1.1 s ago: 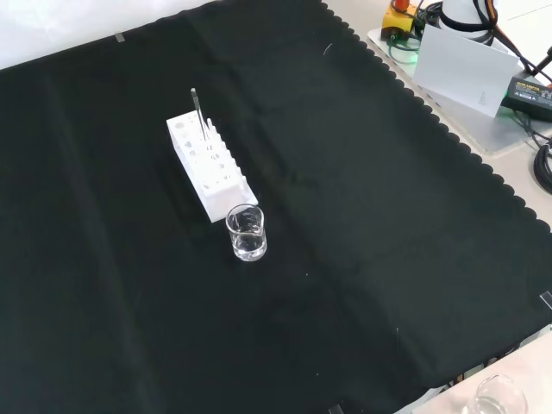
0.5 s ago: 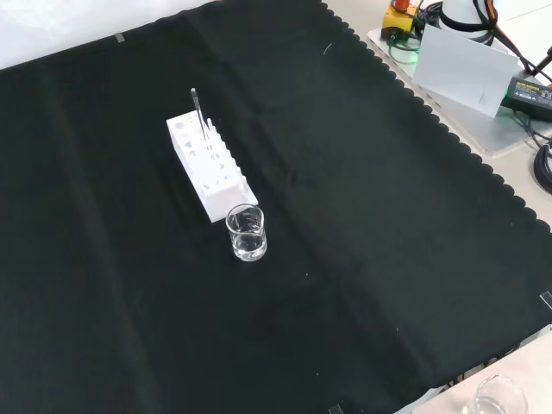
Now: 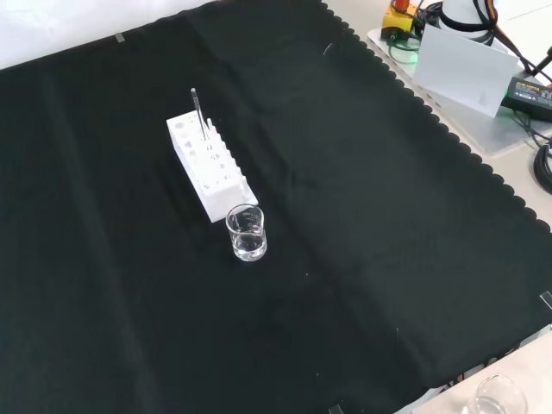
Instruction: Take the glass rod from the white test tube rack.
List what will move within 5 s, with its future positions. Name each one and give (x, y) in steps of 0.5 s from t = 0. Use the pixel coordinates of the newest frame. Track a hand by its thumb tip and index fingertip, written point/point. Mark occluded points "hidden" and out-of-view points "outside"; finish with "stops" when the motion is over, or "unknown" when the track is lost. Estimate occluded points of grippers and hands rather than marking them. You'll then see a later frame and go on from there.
white five-fingered robot hand: outside outside outside outside (219, 24)/(153, 7) (208, 43)/(145, 31) (205, 79)/(149, 73) (204, 99)/(159, 98) (204, 101)/(167, 104) (203, 101)/(173, 106) (203, 101)/(182, 106)

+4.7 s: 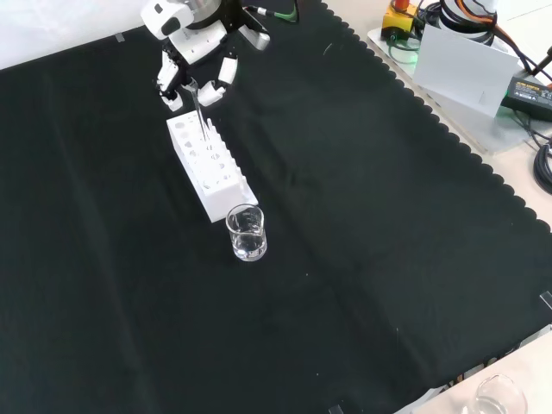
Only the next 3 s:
clear glass rod: (205, 137) (206, 137) (206, 136) (207, 131) (209, 113) (215, 88) (224, 76)
white five-fingered robot hand: (203, 101)/(176, 107) (204, 101)/(186, 106) (206, 101)/(193, 103) (212, 96)/(197, 95) (219, 72)/(205, 71) (228, 44)/(214, 39) (244, 34)/(232, 30)

